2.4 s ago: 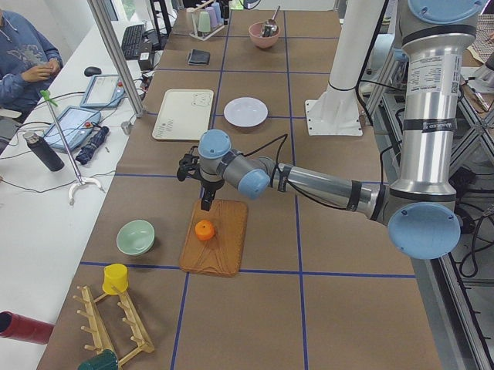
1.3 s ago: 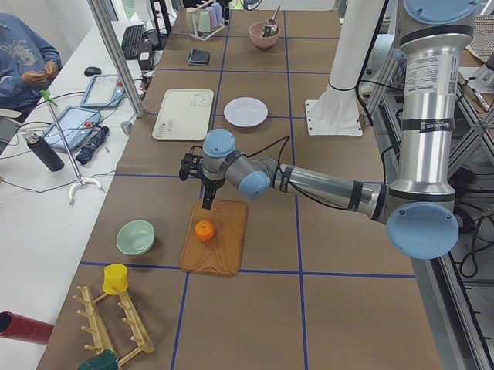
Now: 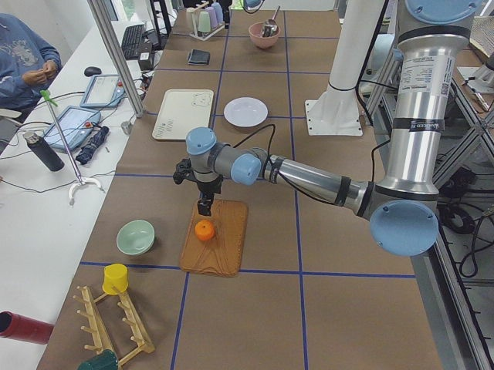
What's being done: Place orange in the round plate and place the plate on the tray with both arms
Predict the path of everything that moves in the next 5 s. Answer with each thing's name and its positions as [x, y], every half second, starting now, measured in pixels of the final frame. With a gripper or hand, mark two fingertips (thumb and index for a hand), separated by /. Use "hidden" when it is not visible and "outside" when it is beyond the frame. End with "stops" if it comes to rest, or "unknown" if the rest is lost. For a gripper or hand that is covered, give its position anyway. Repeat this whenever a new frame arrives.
orange: [205, 230] [205, 230] [205, 230] [205, 230] [205, 230] [205, 230] [205, 221] [207, 200] [209, 179] [225, 136] [238, 113]
human hand on the left: [42, 71]/[47, 76] [51, 66]/[56, 70] [64, 65]/[69, 68] [87, 71]/[93, 70] [95, 73]/[102, 70] [96, 72]/[102, 69] [96, 72]/[103, 68] [95, 71]/[102, 68] [95, 71]/[102, 68] [124, 42]/[131, 39] [135, 33]/[142, 29]
robot's left gripper: [208, 215]/[218, 194] [212, 211]/[221, 190] [209, 215]/[218, 194] [201, 226]/[209, 206] [196, 234]/[202, 213] [199, 236]/[205, 216] [202, 239]/[208, 220] [201, 234]/[205, 218] [207, 191]/[208, 177] [229, 141]/[226, 129] [241, 115]/[238, 104]
robot's right gripper: [227, 29]/[225, 21] [227, 29]/[225, 22] [228, 32]/[226, 24] [229, 33]/[227, 26] [229, 35]/[228, 27] [230, 36]/[228, 29] [231, 37]/[229, 30] [231, 38]/[229, 30] stops

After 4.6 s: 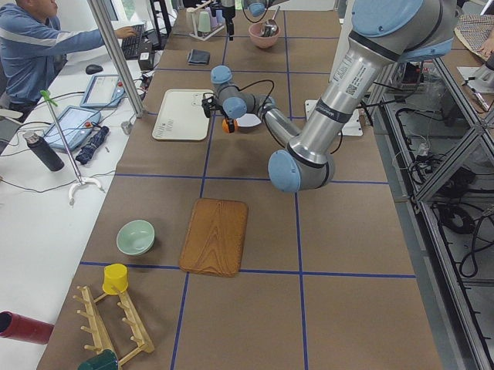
orange: [229, 126] [240, 110] [243, 109] [245, 111] [246, 112] [246, 112] [246, 113] hidden hidden hidden hidden
human hand on the left: [131, 35]/[138, 32] [136, 33]/[144, 29] [120, 48]/[128, 44] [102, 66]/[109, 62] [83, 74]/[89, 73] [65, 76]/[69, 79] [54, 78]/[56, 83] outside outside [48, 79]/[52, 83] [47, 80]/[52, 84]
robot's left gripper: [232, 132]/[229, 121] [243, 114]/[240, 104] [246, 115]/[243, 105] [248, 117]/[245, 107] [248, 117]/[246, 106] [246, 120]/[243, 106] [232, 131]/[230, 116] [219, 145]/[219, 129] [214, 148]/[214, 132] [210, 152]/[211, 135] [209, 153]/[210, 137]
robot's right gripper: [231, 40]/[229, 33] [231, 42]/[228, 34] [231, 42]/[229, 35] [231, 43]/[229, 35] [231, 43]/[228, 36] [230, 45]/[228, 38] [234, 63]/[235, 58] [240, 76]/[243, 74] [238, 85]/[243, 86] [239, 91]/[245, 94] [239, 94]/[246, 98]

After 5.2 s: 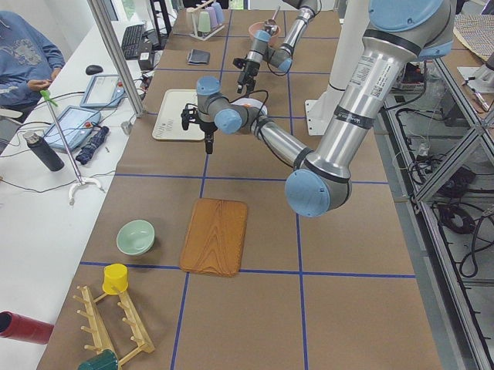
orange: hidden hidden hidden hidden hidden hidden [232, 104] [216, 101] [197, 97] [187, 102] [179, 108]
round white plate: [245, 112] [245, 112] [245, 112] [245, 112] [245, 112] [245, 110] [238, 101] [222, 98] [205, 94] [195, 101] [187, 109]
robot's right gripper: [239, 93]/[246, 97] [239, 92]/[245, 96] [242, 95]/[249, 99] [245, 99]/[251, 102] [247, 102]/[252, 104] [249, 103]/[250, 103] [242, 93]/[243, 93] [228, 81]/[228, 82] [212, 84]/[213, 84] [198, 92]/[199, 92] [196, 99]/[197, 99]

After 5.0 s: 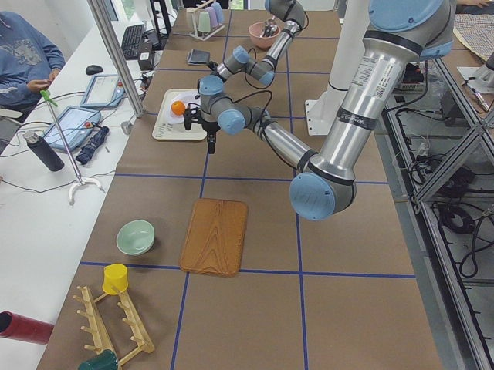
robot's left gripper: [211, 153]/[212, 137] [212, 153]/[212, 137] [212, 153]/[212, 137] [212, 153]/[212, 137] [210, 156]/[211, 139] [202, 167]/[205, 150] [191, 185]/[197, 167] [183, 203]/[194, 184] [188, 209]/[198, 188] [197, 217]/[206, 195] [200, 223]/[211, 201]
robot's right gripper: [196, 99]/[197, 100] [195, 101]/[198, 103] [196, 99]/[208, 107] [208, 90]/[220, 99] [215, 80]/[225, 85] [212, 58]/[220, 59] [214, 32]/[217, 28] [220, 17]/[219, 10] [227, 11]/[226, 4] [230, 12]/[228, 6] [231, 14]/[229, 8]

